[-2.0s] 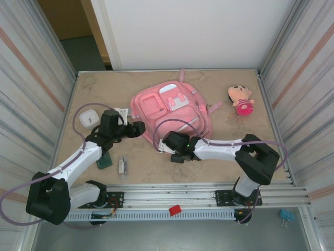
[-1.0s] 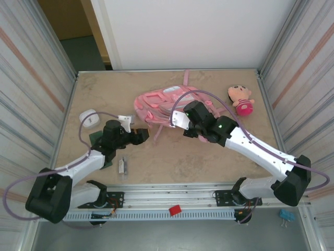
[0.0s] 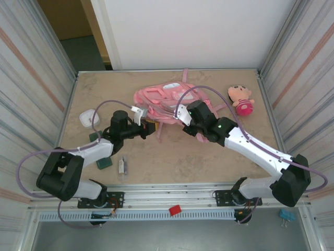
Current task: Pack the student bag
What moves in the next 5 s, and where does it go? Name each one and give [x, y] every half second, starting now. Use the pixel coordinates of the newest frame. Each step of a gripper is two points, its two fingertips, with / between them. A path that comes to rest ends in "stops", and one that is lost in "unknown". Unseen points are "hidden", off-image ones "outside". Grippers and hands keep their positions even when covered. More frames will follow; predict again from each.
pink backpack: [173, 106] [170, 107] [169, 108] [171, 112] [174, 114] [176, 116] stops
robot's left gripper: [158, 123]/[158, 123] [168, 129]/[168, 130] [170, 131]/[174, 138] [156, 124]/[160, 143] [168, 121]/[168, 138] [171, 132]/[171, 133] [173, 132]/[173, 132] stops
robot's right gripper: [187, 118]/[187, 117] [183, 122]/[184, 121] [184, 127]/[185, 126] [190, 135]/[190, 134] [190, 139]/[190, 137] [195, 134]/[199, 126] [196, 125]/[206, 124] [175, 133]/[184, 134] [180, 130]/[185, 130] [183, 129]/[187, 130] [186, 129]/[187, 129]

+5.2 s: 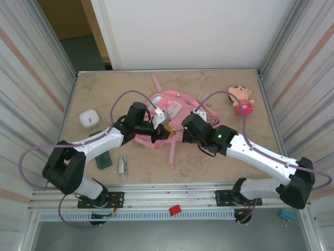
pink backpack: [176, 118] [173, 119] [170, 122] [172, 122] [180, 120] [179, 121] [178, 122] [176, 123] [173, 124] stops
robot's left gripper: [173, 131]/[173, 131] [171, 133]/[172, 135] [154, 130]/[165, 135] [149, 133]/[161, 133] [148, 121]/[159, 119] [149, 149]/[155, 144] [158, 145]/[158, 145] [150, 140]/[150, 140] [141, 134]/[152, 134] [157, 135]/[163, 149] [168, 126]/[171, 141]
robot's right gripper: [189, 129]/[190, 130] [198, 133]/[198, 133] [192, 148]/[192, 148] [184, 156]/[184, 156] [173, 154]/[174, 154] [168, 155]/[168, 154] [166, 155]/[166, 155] [181, 151]/[181, 151] [178, 155]/[178, 155] [179, 158]/[179, 158] [178, 158]/[179, 158]

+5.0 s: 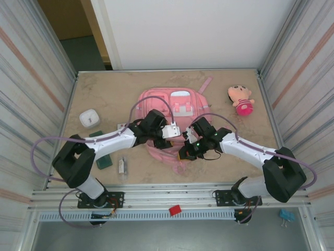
pink backpack: [173, 124] [170, 124] [165, 124] [163, 126] [162, 126] stops
robot's left gripper: [169, 126]/[172, 140] [168, 121]/[168, 122] [163, 119]/[163, 120] [162, 116]/[165, 128] [171, 142]/[170, 153] [168, 149]/[168, 153] [169, 149]/[169, 150] [166, 150]/[166, 150] [166, 148]/[166, 148] [165, 147]/[165, 148] [162, 148]/[162, 149]
robot's right gripper: [178, 158]/[179, 158] [179, 153]/[179, 153] [183, 150]/[184, 150] [177, 157]/[177, 157] [175, 155]/[175, 155] [175, 155]/[176, 155] [188, 149]/[188, 149] [185, 151]/[187, 151] [184, 153]/[186, 153] [188, 149]/[188, 149] [190, 144]/[194, 145]

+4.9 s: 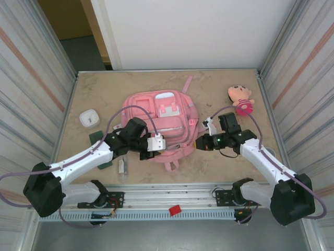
pink backpack: [160, 125] [160, 125] [160, 125] [160, 125] [160, 125] [160, 125] [160, 126] [160, 127] [160, 129] [162, 134] [162, 134]
robot's left gripper: [162, 148]/[163, 149] [162, 148]/[162, 148] [162, 148]/[162, 149] [163, 148]/[163, 148] [163, 148]/[163, 148] [165, 140]/[167, 152] [173, 142]/[173, 143] [166, 144]/[166, 144] [165, 145]/[166, 146] [153, 121]/[161, 133] [136, 132]/[147, 135]
robot's right gripper: [194, 144]/[195, 144] [182, 144]/[188, 144] [181, 144]/[185, 144] [180, 142]/[182, 142] [182, 142]/[182, 142] [182, 143]/[183, 143] [188, 137]/[188, 136] [203, 128]/[203, 128] [205, 123]/[205, 123] [200, 113]/[206, 116] [182, 138]/[190, 140]

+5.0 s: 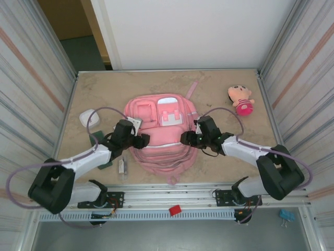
robot's left gripper: [136, 132]/[147, 135] [142, 117]/[153, 121] [158, 123]/[163, 139] [175, 126]/[175, 144] [177, 129]/[176, 146] [173, 135]/[173, 136] [165, 137]/[164, 138] [163, 136]/[163, 137] stops
robot's right gripper: [182, 138]/[190, 140] [185, 128]/[192, 130] [200, 118]/[207, 120] [199, 124]/[206, 126] [199, 125]/[206, 127] [199, 126]/[207, 128] [190, 117]/[198, 120] [183, 124]/[190, 124] [186, 127]/[189, 127] [184, 128]/[189, 127] [188, 124]/[188, 124]

